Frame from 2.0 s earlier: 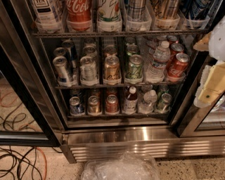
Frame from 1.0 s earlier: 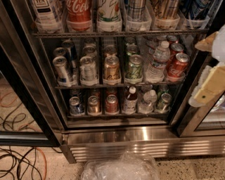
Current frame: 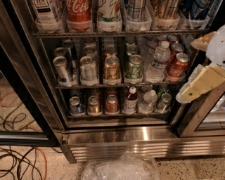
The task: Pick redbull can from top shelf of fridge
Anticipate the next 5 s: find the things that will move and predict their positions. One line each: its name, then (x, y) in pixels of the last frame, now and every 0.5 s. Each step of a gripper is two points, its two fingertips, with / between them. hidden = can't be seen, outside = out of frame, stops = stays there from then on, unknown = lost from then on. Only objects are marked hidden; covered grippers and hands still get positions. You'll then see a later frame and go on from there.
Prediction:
robot gripper with yellow fingers: (179, 99)/(192, 44) (169, 94)/(194, 46) (159, 88)/(193, 46) (151, 85)/(190, 46) (148, 88)/(190, 49) (145, 90)/(190, 52) (139, 89)/(188, 51) (140, 83)/(191, 44) (134, 74)/(187, 38) (129, 62)/(184, 32) (132, 53)/(187, 30)

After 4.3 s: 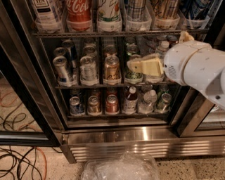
robot gripper with yellow fingers: (128, 65)/(183, 33) (131, 56)/(186, 31) (134, 48)/(189, 29) (133, 41)/(188, 27) (125, 38)/(180, 23) (117, 35)/(172, 20) (108, 36)/(162, 16) (109, 35)/(163, 16) (111, 33)/(166, 15) (112, 32)/(168, 14) (115, 30)/(164, 13)

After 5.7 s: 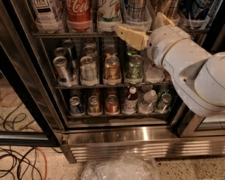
robot gripper with yellow fingers: (116, 28)/(159, 13) (113, 25)/(157, 11) (114, 15)/(156, 1) (112, 15)/(154, 0) (116, 13)/(153, 1) (120, 11)/(153, 1) (119, 11)/(152, 0) (125, 8)/(150, 1) (126, 8)/(150, 1) (128, 7)/(150, 2) (128, 6)/(149, 1)

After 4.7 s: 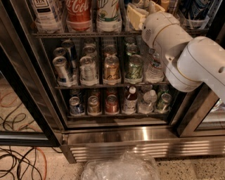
silver and blue Red Bull can: (139, 7) (138, 5) (137, 3) (138, 2) (138, 1) (138, 0) (137, 0) (140, 0) (144, 0) (143, 2) (141, 4)
robot gripper with yellow fingers: (129, 7)/(150, 2) (127, 5)/(149, 1) (127, 4)/(149, 0) (127, 2)/(149, 0) (127, 1)/(149, 0) (127, 0)/(149, 0) (127, 0)/(148, 0) (129, 0)/(151, 0) (133, 0)/(155, 0) (132, 1)/(154, 0) (129, 3)/(151, 0)

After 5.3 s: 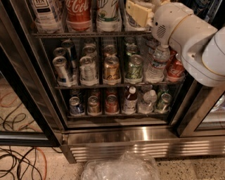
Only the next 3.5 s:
silver and blue Red Bull can: (139, 6) (137, 8) (136, 11) (134, 16) (132, 22) (129, 34) (127, 49) (127, 64)
robot gripper with yellow fingers: (127, 5)/(149, 0) (125, 7)/(148, 0) (124, 12)/(146, 3) (122, 19)/(145, 9) (118, 30)/(143, 18) (115, 42)/(141, 31) (112, 58)/(139, 47) (111, 73)/(139, 61)

